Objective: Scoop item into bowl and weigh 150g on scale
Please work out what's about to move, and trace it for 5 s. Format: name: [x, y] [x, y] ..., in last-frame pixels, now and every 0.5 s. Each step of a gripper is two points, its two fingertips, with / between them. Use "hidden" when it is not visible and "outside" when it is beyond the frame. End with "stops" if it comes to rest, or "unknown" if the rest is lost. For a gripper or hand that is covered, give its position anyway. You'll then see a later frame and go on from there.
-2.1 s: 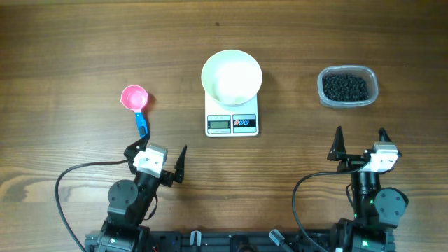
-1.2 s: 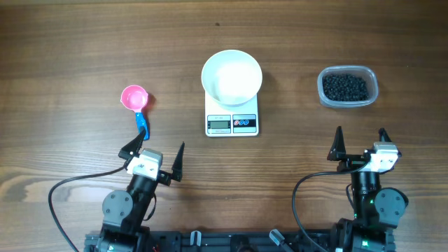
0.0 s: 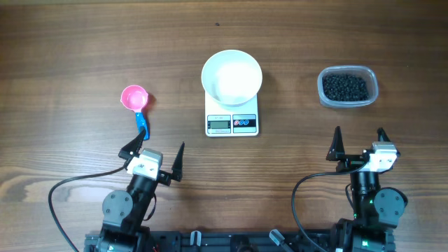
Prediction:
pink scoop with blue handle: [137, 108] [137, 108] [137, 108] [137, 107] [137, 105] [137, 103] [137, 97] [152, 71] [208, 73] [232, 81] [240, 78]
left gripper: [145, 130]/[183, 142] [144, 128]/[183, 141] [137, 117]/[183, 126] [130, 102]/[174, 108] [130, 95]/[155, 101] [130, 88]/[135, 95] [128, 82]/[127, 89] [137, 67]/[135, 74] [189, 67]/[193, 78] [215, 73]/[218, 87] [223, 71]/[227, 85]
right gripper: [338, 126]/[380, 127] [338, 126]/[380, 127] [329, 121]/[370, 118] [321, 113]/[355, 102] [322, 106]/[343, 93] [324, 100]/[332, 84] [323, 97]/[327, 80] [312, 86]/[315, 79] [260, 82]/[261, 76] [249, 86]/[250, 78] [248, 83]/[249, 77]

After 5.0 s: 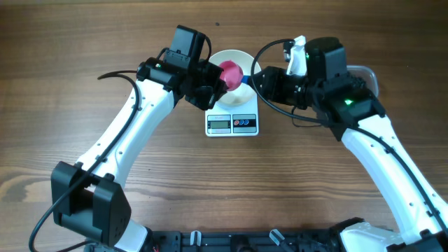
pink scoop with blue handle: [240, 78] [240, 78] [243, 79] [260, 79] [282, 80] [302, 82] [322, 83] [322, 83] [322, 83] [323, 77] [324, 70]
left gripper: [223, 71]/[227, 85] [223, 71]/[227, 85] [228, 71]/[223, 97] [230, 60]/[232, 83] [235, 69]/[241, 82] [243, 98]/[245, 105] [251, 126]/[248, 127] [251, 125]/[247, 127] [246, 127]/[242, 129] [210, 102]/[212, 113] [175, 77]/[181, 97]
right gripper: [248, 83]/[249, 77] [250, 84]/[251, 78] [254, 84]/[255, 79] [271, 84]/[272, 79] [293, 85]/[293, 80] [311, 88]/[312, 83] [330, 90]/[331, 85] [330, 90]/[331, 85] [330, 90]/[331, 85] [331, 85]/[333, 79] [332, 79]/[334, 73]

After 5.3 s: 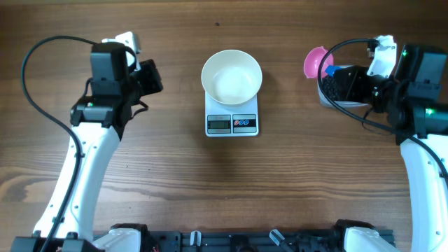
pink scoop with blue handle: [325, 67] [337, 70] [343, 82] [342, 85] [345, 82] [354, 78] [363, 74] [369, 73] [372, 75] [369, 77] [365, 79]
left gripper: [153, 62]/[162, 87] [170, 73]/[166, 96] [196, 95]/[180, 116] [199, 103]/[182, 127] [194, 101]/[182, 127] [191, 95]/[191, 124] [188, 89]/[200, 120] [185, 85]/[205, 117] [184, 84]/[204, 116] [174, 83]/[198, 120] [168, 83]/[194, 126]
right gripper: [333, 76]/[335, 70] [342, 79]/[345, 73] [348, 90]/[351, 85] [348, 93]/[351, 87] [350, 89]/[353, 83] [358, 83]/[360, 78] [366, 78]/[367, 72] [370, 75]/[370, 70] [372, 76]/[372, 71] [369, 78]/[369, 73] [366, 81]/[366, 75]

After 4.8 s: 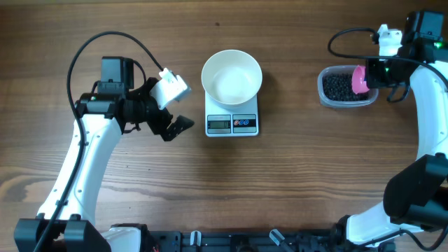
pink scoop with blue handle: [367, 78] [360, 82] [355, 84] [348, 76] [259, 66] [274, 66] [378, 73] [362, 86] [354, 86] [349, 81] [333, 74]
right gripper: [367, 80]/[367, 74] [363, 85]/[363, 79] [362, 90]/[363, 85] [363, 86]/[364, 81] [272, 70]/[273, 65] [278, 72]/[280, 68] [376, 76]/[377, 71] [361, 89]/[361, 83] [356, 91]/[358, 86] [356, 91]/[359, 86] [344, 87]/[346, 82]

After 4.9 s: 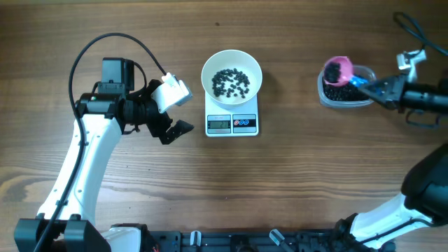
pink scoop with blue handle: [346, 75] [277, 71] [290, 68] [358, 65] [371, 74] [365, 82] [358, 89] [342, 70] [249, 52] [245, 55] [294, 62]
right gripper: [359, 89]/[362, 84] [283, 78]/[284, 73] [292, 73]/[293, 67] [358, 71]/[360, 65] [369, 79]/[370, 73] [366, 88]/[368, 82] [364, 97]/[366, 91] [352, 82]/[354, 77] [258, 61]/[261, 55] [246, 64]/[249, 59] [293, 69]/[295, 64]

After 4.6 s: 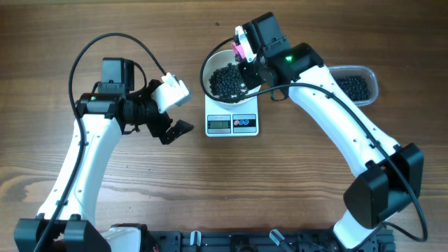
pink scoop with blue handle: [244, 56] [306, 64] [368, 71] [367, 78] [366, 85] [323, 68] [254, 69] [247, 57] [295, 57] [355, 76] [345, 85]
right gripper: [244, 65]/[247, 60] [305, 70]/[307, 65] [366, 74]/[367, 69] [370, 83]/[371, 78] [373, 92]/[375, 86] [336, 78]/[338, 74] [259, 75]/[262, 69] [249, 63]/[251, 58] [296, 62]/[298, 57] [355, 80]/[355, 74] [344, 88]/[344, 83]

